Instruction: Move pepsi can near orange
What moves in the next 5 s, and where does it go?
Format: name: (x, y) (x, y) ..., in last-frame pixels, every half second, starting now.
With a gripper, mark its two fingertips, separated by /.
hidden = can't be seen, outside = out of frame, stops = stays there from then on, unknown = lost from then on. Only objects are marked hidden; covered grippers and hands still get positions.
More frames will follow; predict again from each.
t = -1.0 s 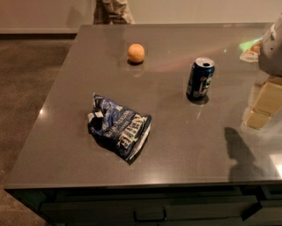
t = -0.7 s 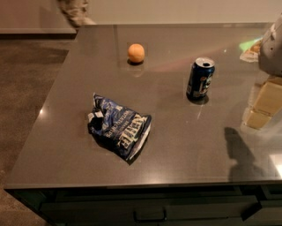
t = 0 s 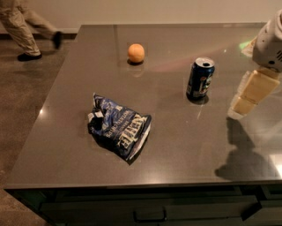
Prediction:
blue pepsi can: (200, 79) (200, 79) (200, 79) (200, 79) (200, 79) (199, 79) (193, 73) (185, 64) (171, 53) (159, 50) (152, 52)
robot gripper: (233, 116)/(244, 52) (216, 102)/(240, 49) (205, 94)/(233, 50) (198, 88)/(225, 54) (195, 85)/(214, 59) (191, 81)/(203, 64) (185, 73)/(194, 59) (178, 64)/(186, 51) (164, 53)/(173, 41) (152, 49)/(161, 38) (146, 50)/(154, 39)

